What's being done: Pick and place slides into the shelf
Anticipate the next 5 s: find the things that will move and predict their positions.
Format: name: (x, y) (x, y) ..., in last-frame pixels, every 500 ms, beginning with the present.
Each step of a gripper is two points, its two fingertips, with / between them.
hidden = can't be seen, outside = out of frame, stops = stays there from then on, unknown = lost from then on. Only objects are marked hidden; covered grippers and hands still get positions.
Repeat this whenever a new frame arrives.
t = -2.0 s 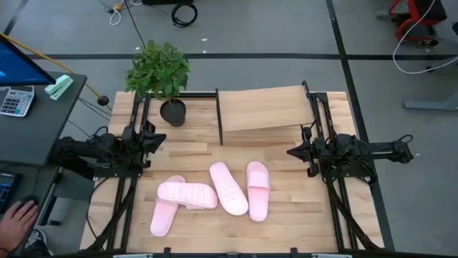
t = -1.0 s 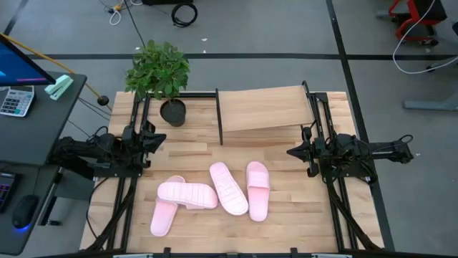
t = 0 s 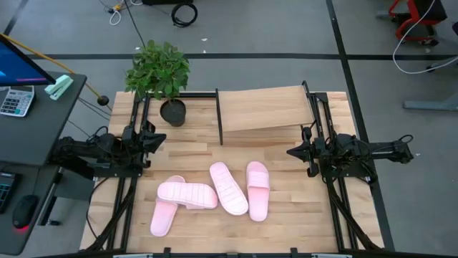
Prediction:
robot's left gripper: (166, 135)/(166, 137) (166, 135)/(166, 137) (166, 135)/(166, 136) (166, 135)/(166, 136) (167, 135)/(166, 137) (170, 141)/(170, 142) (177, 139)/(176, 141) (183, 134)/(182, 136) (188, 143)/(188, 144) (193, 155)/(194, 157) (198, 162)/(198, 163)
robot's right gripper: (287, 152)/(287, 152) (287, 152)/(287, 152) (287, 152)/(287, 152) (287, 152)/(287, 152) (287, 152)/(287, 151) (294, 140)/(294, 139) (287, 127)/(287, 127) (261, 131)/(261, 130) (263, 162)/(263, 161) (275, 186)/(275, 185) (277, 193)/(277, 191)

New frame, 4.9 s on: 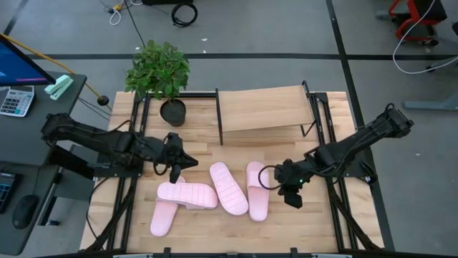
pink slide sandal: (258, 191) (258, 191) (258, 191) (258, 191) (258, 191) (257, 194) (258, 198) (269, 186) (288, 162) (297, 142) (293, 125)
robot's right gripper: (278, 195)/(278, 194) (270, 184)/(270, 177) (263, 181)/(263, 173) (261, 176)/(261, 169) (261, 182)/(262, 175) (259, 181)/(259, 177) (262, 188)/(262, 188) (275, 183)/(275, 183) (297, 165)/(297, 165) (301, 130)/(301, 130) (299, 113)/(299, 112)

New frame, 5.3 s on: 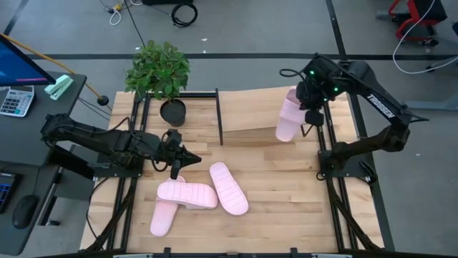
pink slide sandal: (291, 115) (291, 108) (291, 102) (289, 101) (292, 98) (290, 93) (282, 89) (274, 90) (264, 98) (255, 106) (249, 110)
robot's right gripper: (300, 109)/(300, 108) (302, 96)/(302, 96) (300, 96)/(300, 96) (297, 94)/(297, 94) (301, 88)/(301, 88) (300, 93)/(300, 93) (296, 88)/(296, 88) (294, 95)/(294, 95) (271, 115)/(271, 115) (255, 110)/(255, 110) (256, 105)/(256, 105)

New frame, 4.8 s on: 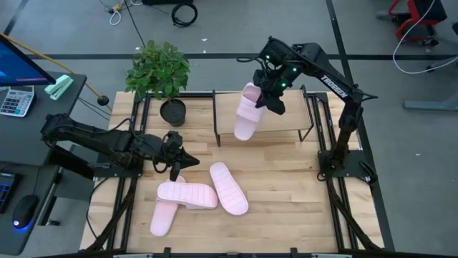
robot's right gripper: (256, 107)/(256, 107) (257, 103)/(257, 103) (258, 102)/(258, 102) (254, 106)/(254, 105) (250, 101)/(250, 100) (250, 94)/(250, 94) (254, 94)/(254, 94) (252, 94)/(252, 92) (252, 97)/(252, 96) (250, 96)/(250, 93) (248, 98)/(248, 90)

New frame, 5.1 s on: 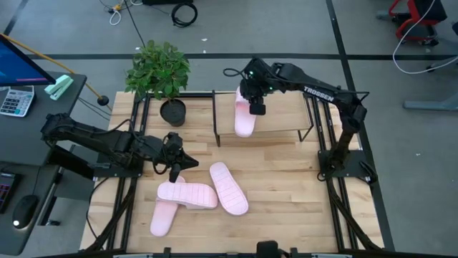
robot's right gripper: (247, 99)/(247, 91) (242, 125)/(240, 116) (245, 141)/(243, 129) (245, 141)/(246, 129) (244, 140)/(245, 129) (244, 138)/(245, 129) (245, 136)/(245, 132) (249, 135)/(249, 134) (251, 132)/(251, 131) (252, 134)/(252, 132) (252, 137)/(252, 131)

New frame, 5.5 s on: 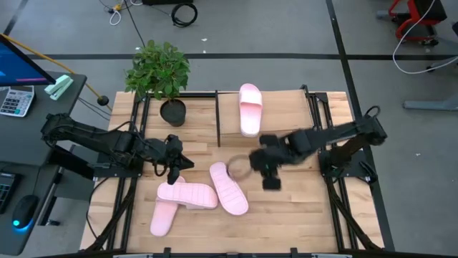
pink slide sandal: (229, 188) (229, 188) (229, 188) (229, 188) (229, 188) (227, 188) (229, 190) (240, 199) (251, 207) (245, 161) (241, 134)
robot's right gripper: (258, 171)/(258, 163) (269, 196)/(268, 188) (265, 214)/(260, 204) (255, 209)/(248, 199) (249, 209)/(241, 203) (242, 210)/(238, 206) (240, 205)/(239, 203) (250, 216)/(249, 213) (259, 189)/(259, 186) (253, 136)/(253, 134) (245, 105)/(245, 104)

